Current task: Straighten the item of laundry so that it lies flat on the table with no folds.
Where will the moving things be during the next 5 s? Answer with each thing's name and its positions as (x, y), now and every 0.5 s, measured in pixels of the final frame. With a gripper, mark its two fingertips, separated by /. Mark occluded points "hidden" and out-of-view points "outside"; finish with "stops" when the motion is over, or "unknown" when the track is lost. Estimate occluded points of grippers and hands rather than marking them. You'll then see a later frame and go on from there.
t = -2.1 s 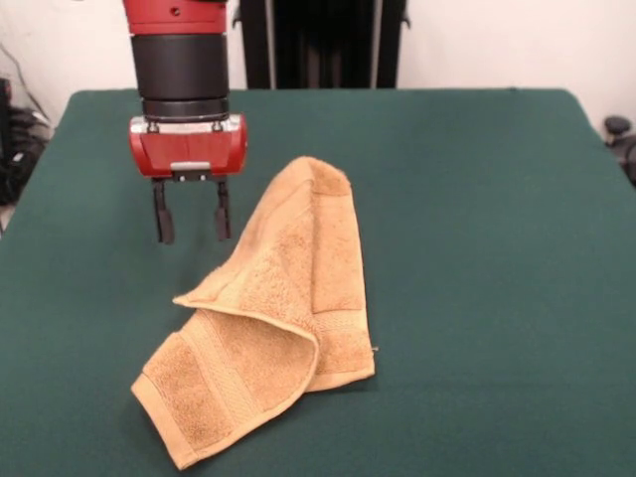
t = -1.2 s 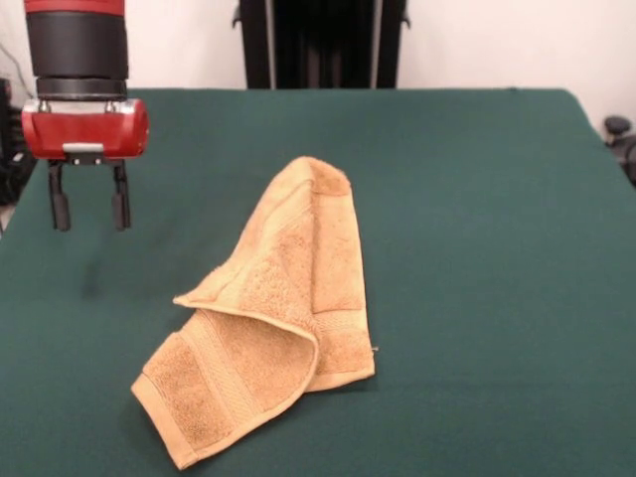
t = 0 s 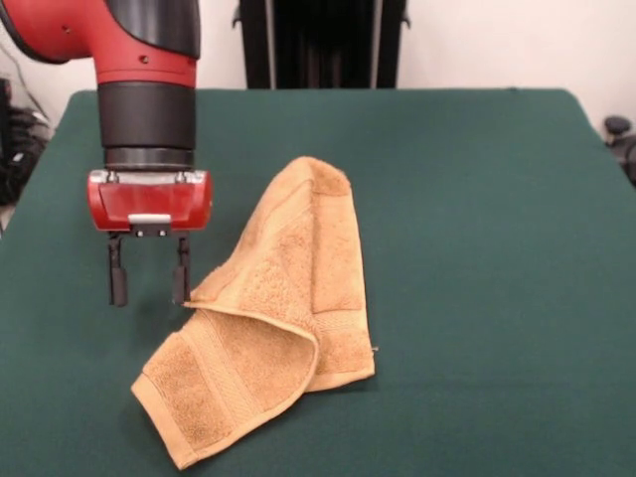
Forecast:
orange towel: (270, 318) (270, 318) (271, 318) (274, 317) (282, 317) stops
red robot gripper with black fingers: (119, 305)/(181, 303) (141, 314)/(204, 307) (201, 316)/(260, 302) (268, 304)/(318, 282) (314, 285)/(359, 257) (318, 286)/(363, 258) (312, 279)/(357, 250) (275, 241)/(325, 212) (242, 223)/(294, 193) (226, 239)/(276, 210) (218, 263)/(266, 237)

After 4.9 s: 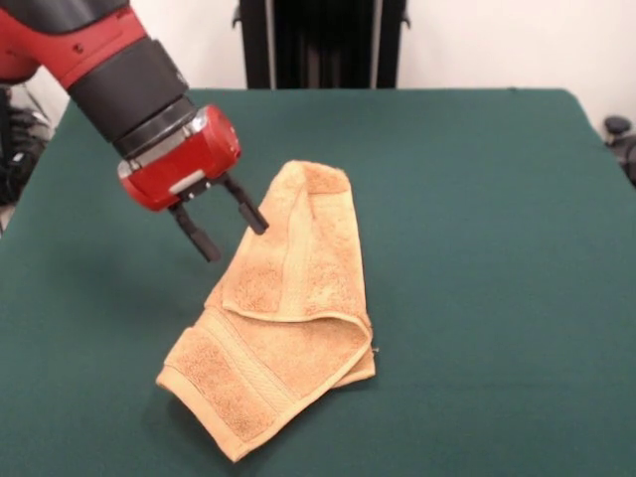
red robot gripper with black fingers: (214, 259)/(262, 233) (237, 280)/(281, 254) (242, 286)/(286, 261) (242, 286)/(286, 261) (227, 293)/(273, 268) (197, 306)/(246, 282) (169, 318)/(221, 295) (176, 321)/(227, 297) (198, 326)/(246, 301) (200, 326)/(249, 301) (199, 322)/(251, 298)

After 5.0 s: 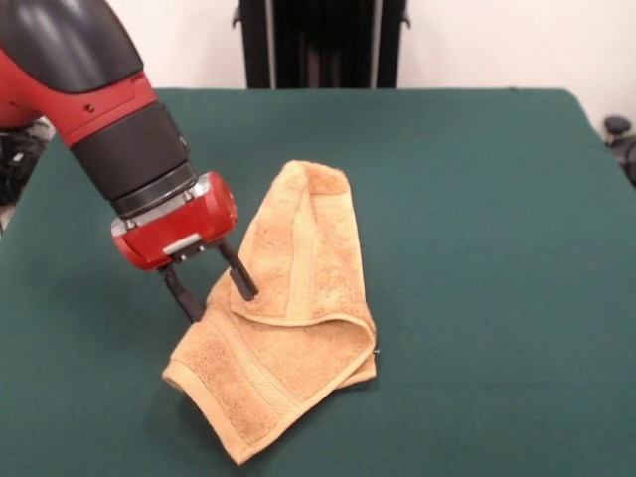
red robot gripper with black fingers: (199, 322)/(251, 298) (189, 322)/(241, 295) (180, 319)/(236, 294) (178, 321)/(234, 297) (174, 327)/(233, 303) (186, 333)/(244, 309) (213, 331)/(271, 307) (227, 330)/(285, 306) (249, 331)/(306, 305) (278, 322)/(333, 295) (297, 316)/(349, 288)

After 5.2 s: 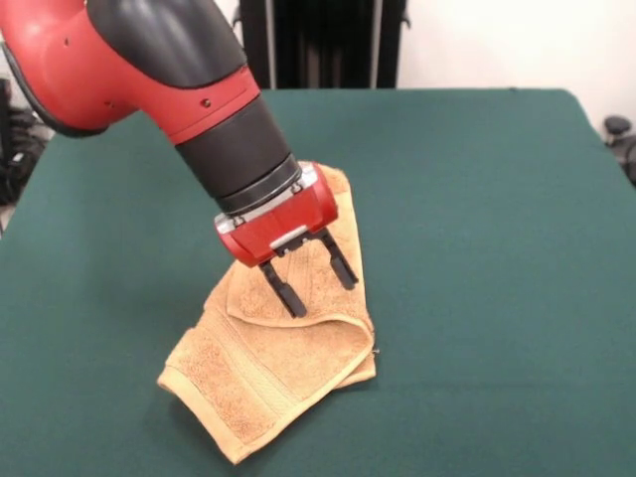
red robot gripper with black fingers: (300, 316)/(352, 288) (266, 320)/(319, 295) (229, 324)/(283, 300) (214, 334)/(269, 310) (201, 339)/(258, 317) (199, 340)/(256, 318) (203, 338)/(258, 315) (207, 337)/(262, 314) (214, 333)/(269, 311) (221, 330)/(275, 307) (233, 325)/(271, 309)

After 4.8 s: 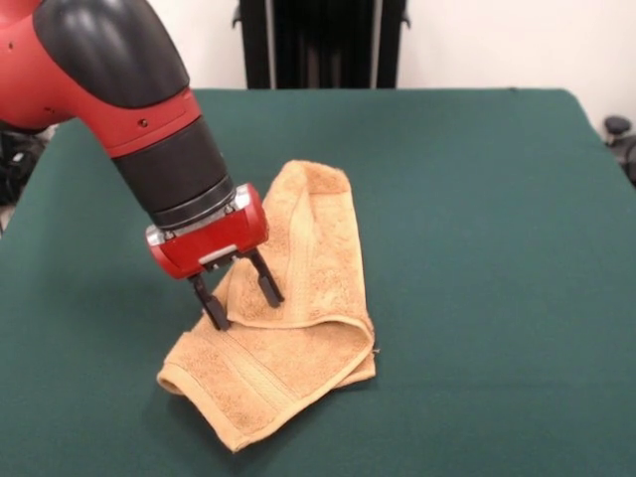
orange towel: (280, 314) (281, 315) (281, 315) (277, 312) (248, 293) (214, 278) (204, 274) (190, 266) (170, 265) (175, 284) (175, 286)
red robot gripper with black fingers: (224, 329)/(277, 306) (245, 319)/(263, 312) (249, 310)/(267, 303) (215, 282)/(234, 276) (131, 228)/(152, 225) (83, 177)/(104, 176) (78, 156)/(98, 156) (65, 131)/(86, 131) (24, 115)/(49, 117) (0, 112)/(52, 119) (0, 109)/(29, 118)

